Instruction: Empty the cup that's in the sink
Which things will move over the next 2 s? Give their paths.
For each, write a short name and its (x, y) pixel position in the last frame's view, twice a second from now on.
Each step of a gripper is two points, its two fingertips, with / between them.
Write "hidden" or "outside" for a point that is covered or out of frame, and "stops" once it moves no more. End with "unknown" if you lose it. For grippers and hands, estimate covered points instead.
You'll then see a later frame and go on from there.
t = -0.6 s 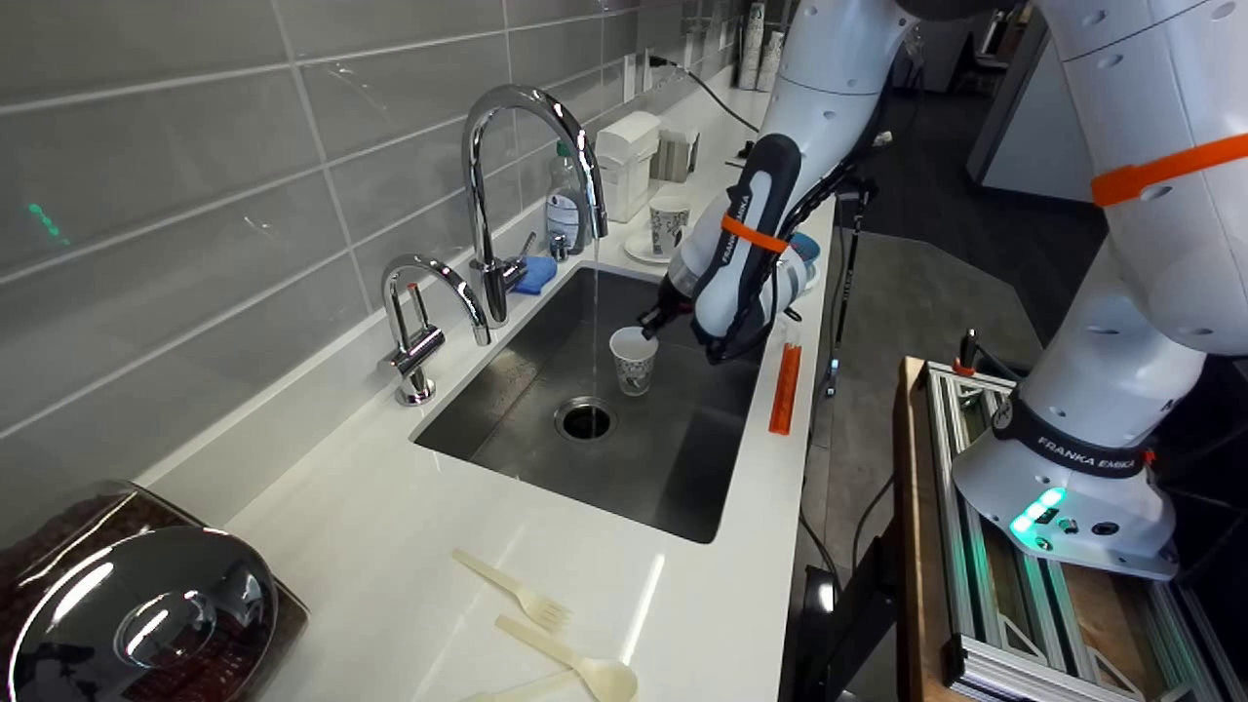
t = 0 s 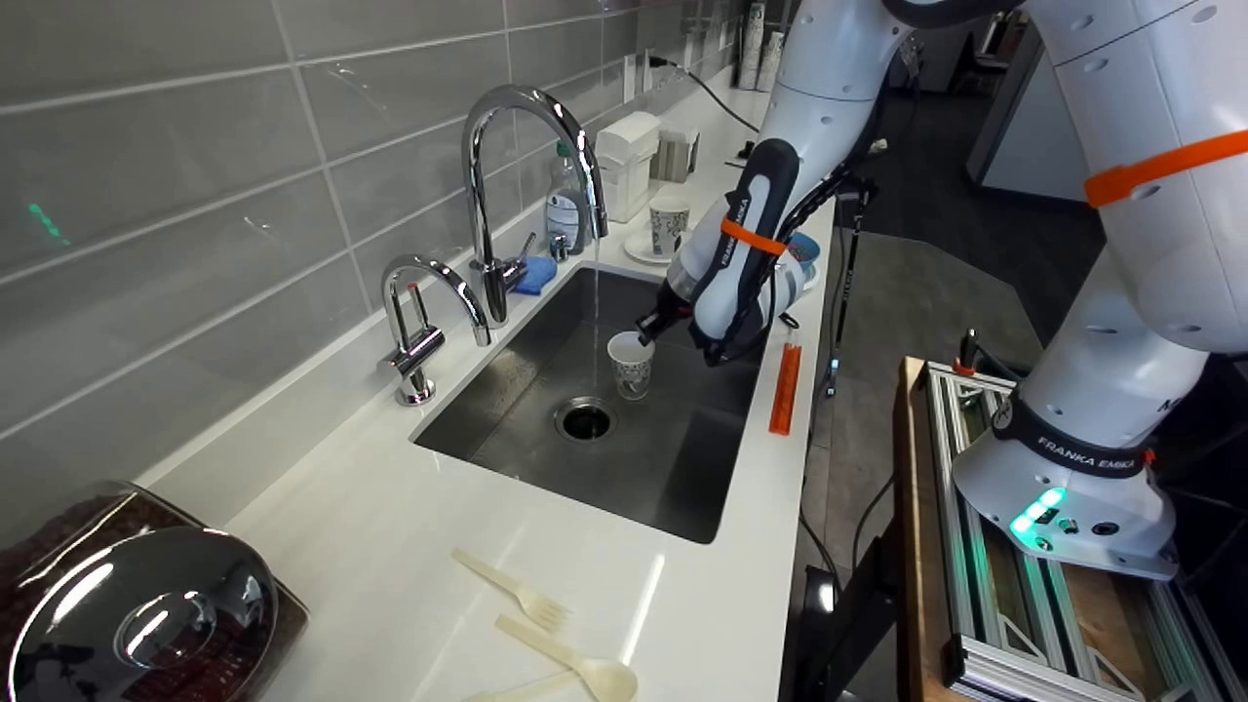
gripper: (647, 339)/(642, 343) (657, 333)/(633, 346) (658, 320)/(627, 338) (654, 306)/(624, 325) (659, 281)/(631, 303)

